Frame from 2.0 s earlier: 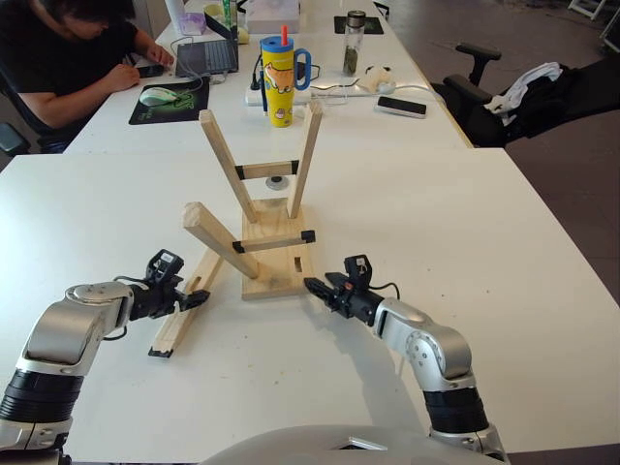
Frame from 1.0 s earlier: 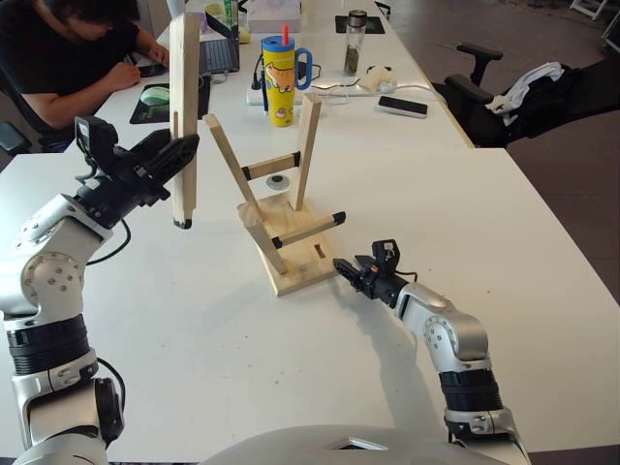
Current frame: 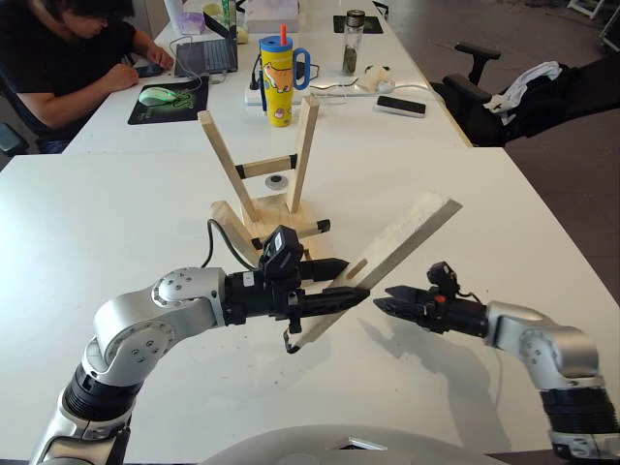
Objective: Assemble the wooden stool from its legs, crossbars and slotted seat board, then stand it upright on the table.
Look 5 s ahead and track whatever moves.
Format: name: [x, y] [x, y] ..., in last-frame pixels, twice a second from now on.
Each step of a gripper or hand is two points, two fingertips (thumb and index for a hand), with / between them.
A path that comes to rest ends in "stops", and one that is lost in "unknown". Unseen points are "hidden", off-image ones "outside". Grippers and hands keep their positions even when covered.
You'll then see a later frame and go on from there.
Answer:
slotted wooden stool leg: [369, 271] [352, 313] [348, 315] [346, 322] [349, 320] [381, 297] [420, 268] [399, 248] [364, 227] [340, 228] [334, 225]
wooden stool: [272, 208] [272, 208] [272, 208] [272, 208] [272, 208] [272, 208] [270, 207] [261, 208] [255, 212] stops
left gripper: [370, 293]/[350, 264] [355, 329]/[338, 302] [352, 330]/[337, 303] [351, 337]/[337, 309] [352, 324]/[339, 296] [342, 296]/[328, 268] [310, 292]/[298, 265] [281, 298]/[274, 270] [266, 303]/[263, 273] stops
right gripper: [373, 301]/[386, 290] [404, 295]/[404, 283] [389, 292]/[374, 267] [383, 293]/[373, 277] [384, 290]/[377, 278] [416, 270]/[410, 259] [453, 244]/[446, 233] [429, 228]/[425, 216] [388, 212]/[387, 196] [357, 215]/[357, 196] [344, 220]/[343, 196]
hand on the left: [133, 69]/[139, 76] [134, 68]/[139, 75] [134, 68]/[139, 75] [133, 66]/[139, 73] [134, 64]/[141, 67] [137, 64]/[146, 67] [137, 66]/[147, 71] [136, 66]/[144, 72] [115, 57]/[122, 59] [63, 33]/[68, 26] [65, 36]/[72, 29]

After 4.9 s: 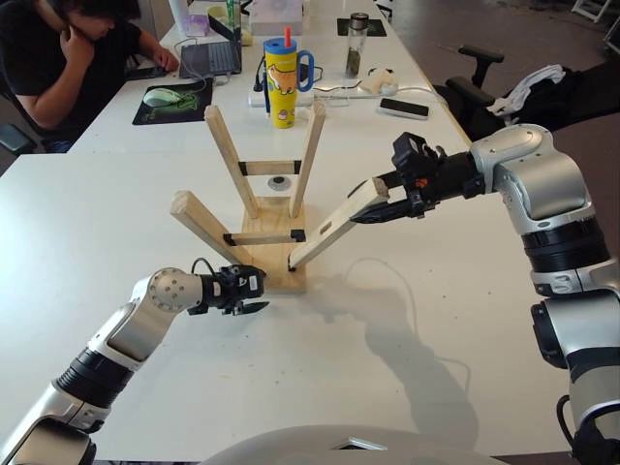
slotted wooden stool leg: [337, 225] [320, 226] [316, 225] [306, 225] [298, 228] [303, 231] [318, 226] [334, 221] [342, 219] [342, 220] [360, 225]
wooden stool: [259, 213] [259, 216] [257, 218] [255, 217] [254, 217] [262, 213] [281, 207] [300, 200] [310, 197] [310, 198] [318, 204]
left gripper: [269, 302]/[266, 274] [270, 304]/[266, 276] [270, 305]/[265, 277] [270, 305]/[264, 277] [269, 303]/[262, 276] [275, 297]/[265, 271] [290, 287]/[278, 263] [306, 278]/[290, 256] [314, 273]/[295, 252] [314, 274]/[295, 252] [325, 285]/[304, 263]
right gripper: [350, 220]/[348, 196] [323, 223]/[322, 198] [312, 220]/[314, 198] [297, 224]/[297, 199] [285, 226]/[288, 202] [296, 194]/[304, 175] [333, 115]/[342, 102] [371, 36]/[380, 29] [321, 106]/[327, 104] [396, 49]/[403, 49] [386, 237]/[390, 234]
hand on the left: [64, 34]/[71, 27] [68, 43]/[75, 36] [65, 49]/[71, 43] [53, 51]/[58, 42] [49, 52]/[53, 42] [54, 67]/[58, 59] [57, 103]/[63, 100] [60, 139]/[68, 141] [64, 150]/[73, 155] stops
hand on the right: [165, 65]/[173, 71] [166, 73]/[174, 79] [163, 78]/[171, 84] [161, 78]/[170, 85] [162, 78]/[171, 85] [165, 77]/[174, 84] stops

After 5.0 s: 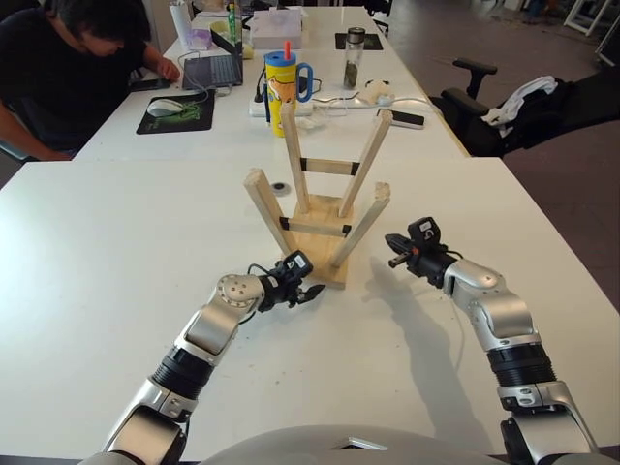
slotted wooden stool leg: [360, 225] [373, 227] [387, 230] [381, 230] [377, 231] [379, 231] [379, 230] [377, 221] [373, 210] [369, 198] [366, 202]
wooden stool: [318, 204] [328, 207] [339, 209] [335, 209] [332, 209] [332, 208] [333, 205] [329, 200] [320, 198] [300, 202] [295, 204]
left gripper: [325, 285]/[304, 263] [287, 269]/[268, 255] [249, 253]/[232, 247] [261, 232]/[250, 227] [256, 183]/[248, 179] [215, 70]/[207, 69] [290, 153]/[285, 150] [302, 233]/[298, 230] [296, 283]/[293, 278] [264, 286]/[260, 280] [245, 281]/[241, 275]
right gripper: [386, 237]/[390, 234] [403, 237]/[408, 234] [421, 237]/[426, 234] [413, 202]/[419, 199] [408, 182]/[414, 179] [409, 216]/[415, 213] [395, 222]/[400, 218] [377, 210]/[380, 206] [346, 213]/[348, 209] [295, 238]/[298, 234] [289, 267]/[293, 263]
hand on the right: [166, 74]/[175, 80] [164, 70]/[173, 77] [163, 67]/[171, 73] [160, 68]/[169, 74] [158, 68]/[167, 73] [161, 63]/[170, 69] [162, 63]/[171, 68] [160, 60]/[168, 66] stops

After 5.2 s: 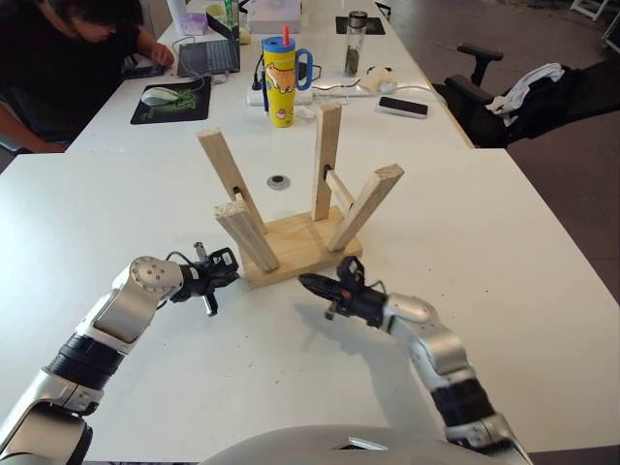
slotted wooden stool leg: [365, 208] [365, 209] [361, 220] [358, 201] [355, 183] [351, 176] [348, 183] [348, 183] [348, 183] [354, 196] [375, 201]
wooden stool: [297, 204] [298, 205] [298, 206] [298, 204] [297, 202] [298, 208] [300, 218] [300, 218] [300, 218] [302, 237] [319, 252]
left gripper: [240, 276]/[236, 271] [231, 277]/[226, 272] [239, 263]/[235, 259] [235, 261]/[231, 258] [230, 260]/[226, 256] [228, 263]/[223, 258] [231, 270]/[224, 256] [239, 275]/[229, 250] [247, 281]/[234, 255] [237, 290]/[224, 265] [221, 255]/[210, 250]
right gripper: [298, 279]/[302, 275] [384, 252]/[388, 248] [359, 257]/[363, 254] [364, 256]/[368, 253] [369, 256]/[372, 252] [374, 259]/[378, 253] [378, 269]/[385, 254] [375, 275]/[384, 250] [364, 269]/[376, 247] [375, 286]/[386, 264] [421, 252]/[431, 247]

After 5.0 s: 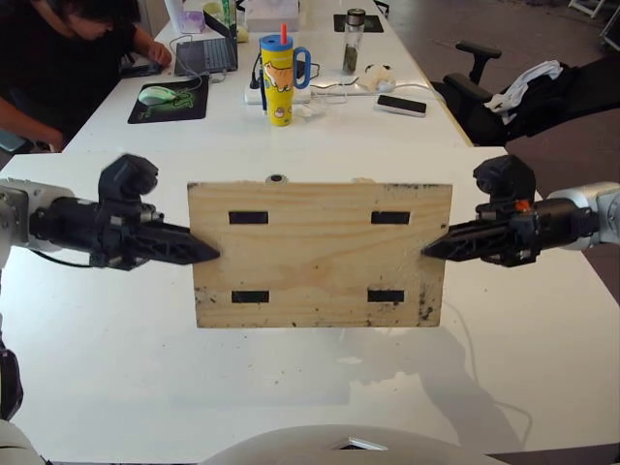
slotted wooden stool leg: [375, 201] hidden [342, 201] [342, 201] [342, 201] [324, 167] [308, 135] [298, 127] [293, 127] stops
wooden stool: [319, 252] [313, 242] [299, 228] [295, 225] [295, 225] [285, 185] [272, 146] [255, 137] [239, 137] stops
left gripper: [221, 255]/[210, 250] [218, 215]/[214, 231] [178, 242]/[174, 239] [210, 370]/[213, 350] [274, 346]/[273, 336] [281, 278]/[278, 272] [277, 211]/[273, 207] [270, 182]/[265, 181] [256, 191]/[252, 187] [261, 195]/[256, 194] [277, 185]/[272, 184]
right gripper: [421, 252]/[431, 247] [423, 214]/[422, 231] [418, 285]/[422, 287] [390, 359]/[383, 335] [354, 337]/[350, 324] [327, 267]/[326, 262] [315, 216]/[314, 212] [307, 199]/[308, 194] [322, 197]/[324, 192] [365, 192]/[370, 189] [357, 182]/[362, 180]
hand on the left: [58, 140]/[55, 151] [103, 86]/[108, 91] [115, 71]/[121, 75] [117, 71]/[123, 76] [113, 78]/[118, 81] [112, 73]/[118, 76] [113, 63]/[119, 67] [128, 61]/[134, 65] [149, 69]/[157, 72] [151, 84]/[162, 85] [154, 87]/[165, 89]

